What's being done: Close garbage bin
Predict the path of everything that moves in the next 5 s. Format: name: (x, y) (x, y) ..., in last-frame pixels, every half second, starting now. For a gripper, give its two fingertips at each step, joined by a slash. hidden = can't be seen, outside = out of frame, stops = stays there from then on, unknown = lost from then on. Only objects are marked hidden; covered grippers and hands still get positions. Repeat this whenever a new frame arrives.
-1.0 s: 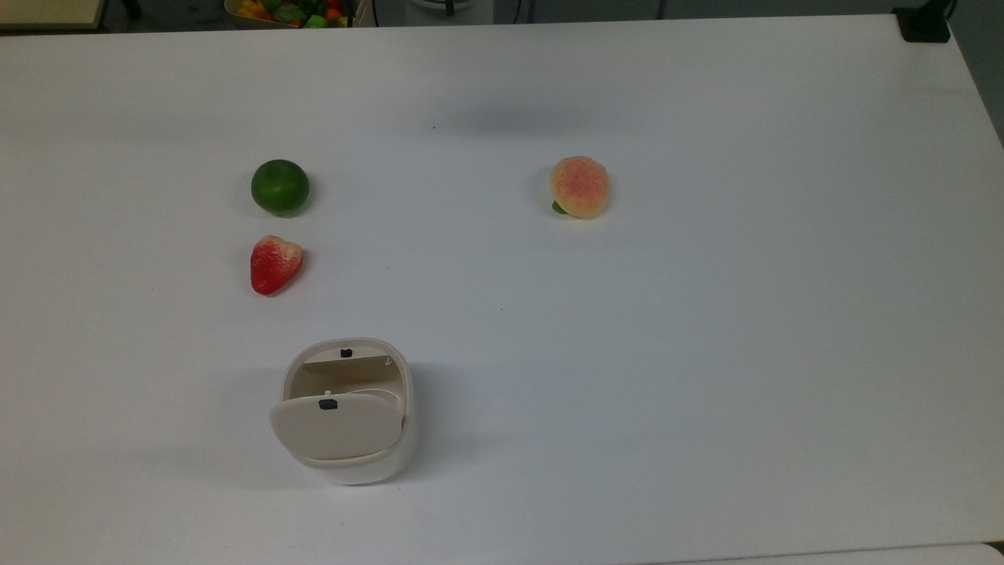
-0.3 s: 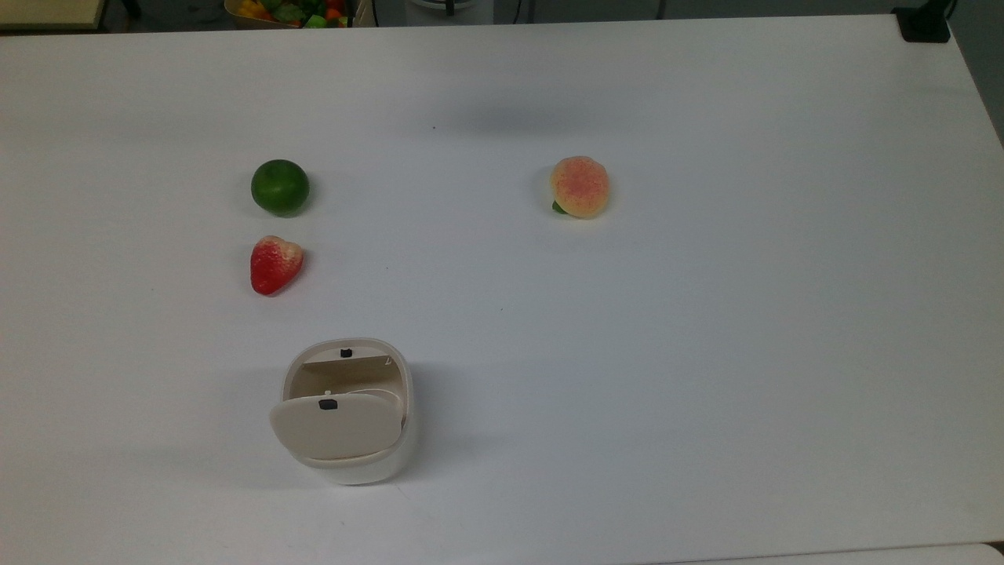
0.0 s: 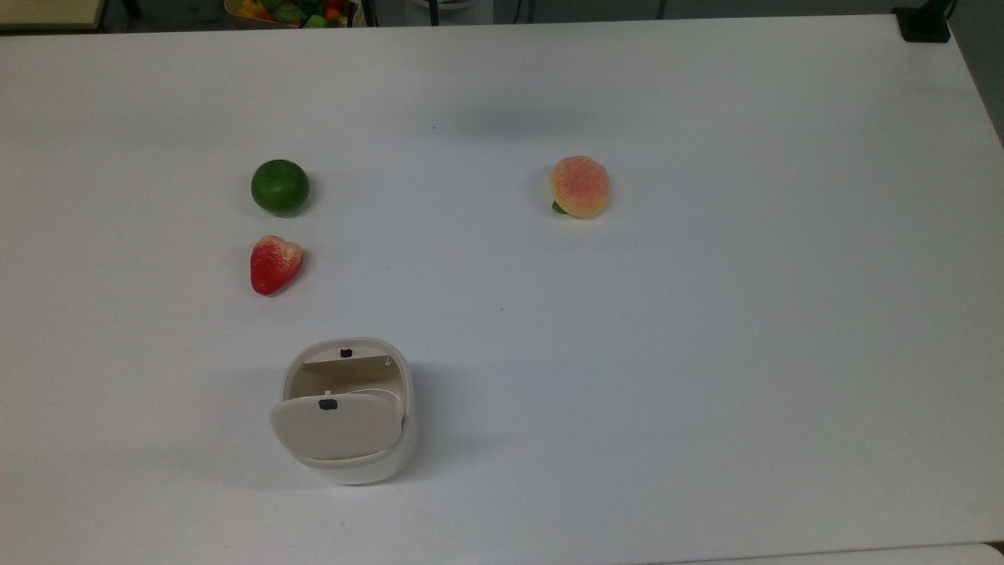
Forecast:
gripper: (373, 26)/(435, 25) (411, 44)/(426, 43) (409, 59)/(410, 59) (384, 132)/(385, 132) (345, 211)/(346, 211) (316, 280)/(317, 280) (303, 354)/(304, 354) (304, 399)/(305, 399) (297, 416)/(298, 416) (299, 426)/(300, 427) (314, 422)/(315, 422)

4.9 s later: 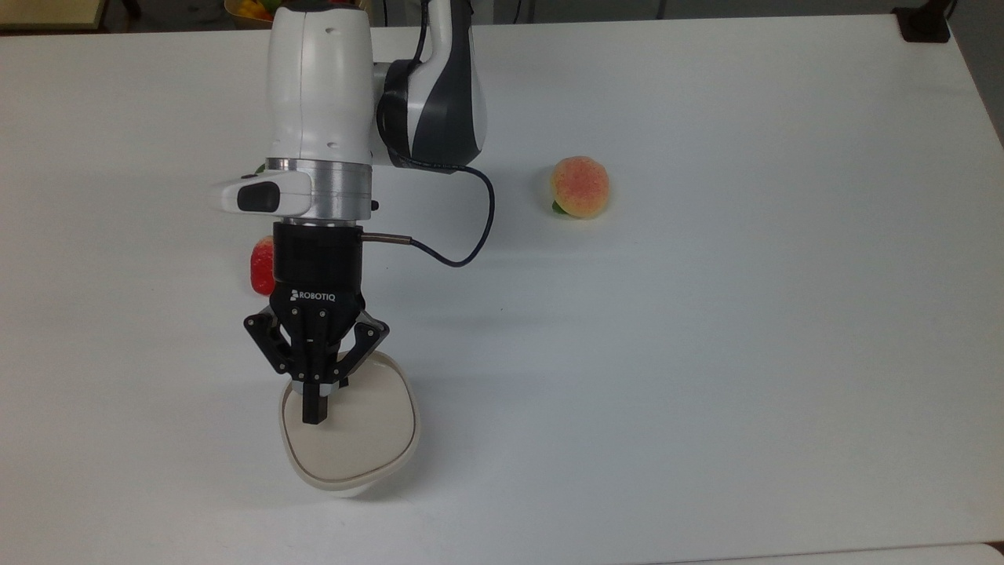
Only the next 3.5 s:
gripper: (310, 424)/(311, 424) (325, 411)/(326, 412) (323, 403)/(323, 403) (325, 398)/(326, 398) (326, 395)/(327, 395) (326, 309)/(348, 312) (323, 115)/(407, 123) outside/(467, 0)

